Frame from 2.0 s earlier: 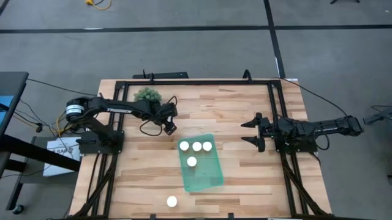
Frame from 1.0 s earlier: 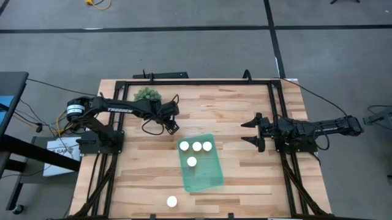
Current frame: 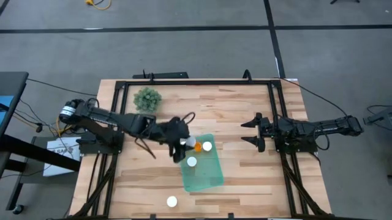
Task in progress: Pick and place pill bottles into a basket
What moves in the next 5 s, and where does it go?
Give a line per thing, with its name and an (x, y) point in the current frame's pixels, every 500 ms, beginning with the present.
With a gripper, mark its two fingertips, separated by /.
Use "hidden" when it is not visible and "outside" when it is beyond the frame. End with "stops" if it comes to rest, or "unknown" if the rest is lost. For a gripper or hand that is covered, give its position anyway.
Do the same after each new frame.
orange pill bottle with white cap: (194, 144) (192, 165) (192, 175) hidden hidden hidden (186, 178) stops
robot's left gripper: (192, 138)/(193, 147) (191, 163)/(193, 172) (188, 169)/(190, 178) (185, 172)/(187, 181) (186, 173)/(187, 182) (189, 166)/(190, 178) (174, 156)/(177, 170) (156, 173)/(160, 186) (158, 194)/(160, 206) (166, 198)/(168, 209) (173, 192)/(175, 204)

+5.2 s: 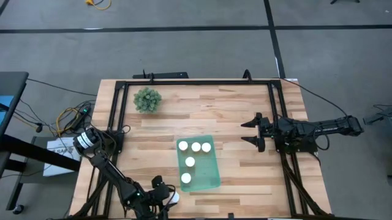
orange pill bottle with white cap: (175, 197) (177, 188) (180, 180) (196, 159) (204, 158) (205, 161) (204, 162) (205, 160) (205, 160) stops
robot's left gripper: (175, 191)/(177, 203) (177, 192)/(178, 200) (182, 174)/(183, 183) (196, 150)/(198, 157) (207, 154)/(208, 161) (206, 158)/(207, 165) (205, 158)/(206, 166) (206, 157)/(207, 164) (206, 156)/(207, 164) (207, 157)/(208, 164) (208, 154)/(208, 162)

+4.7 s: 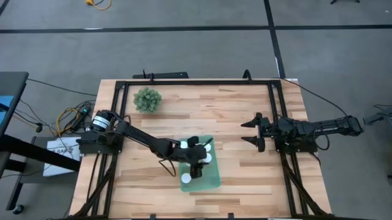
robot's left gripper: (207, 155)/(208, 163) (207, 155)/(208, 163) (210, 160)/(211, 168) (211, 161)/(212, 169) (210, 160)/(211, 170) (203, 156)/(204, 167) (175, 155)/(177, 166) (167, 151)/(167, 161) (165, 144)/(164, 155) (168, 137)/(167, 147) (166, 131)/(165, 141)

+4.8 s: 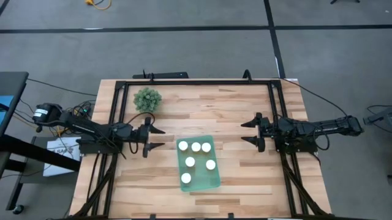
robot's left gripper: (166, 133)/(165, 143) (166, 130)/(165, 140) (164, 128)/(163, 138) (156, 123)/(155, 134) (151, 120)/(151, 131) (152, 121)/(152, 132) (152, 119)/(154, 128) stops

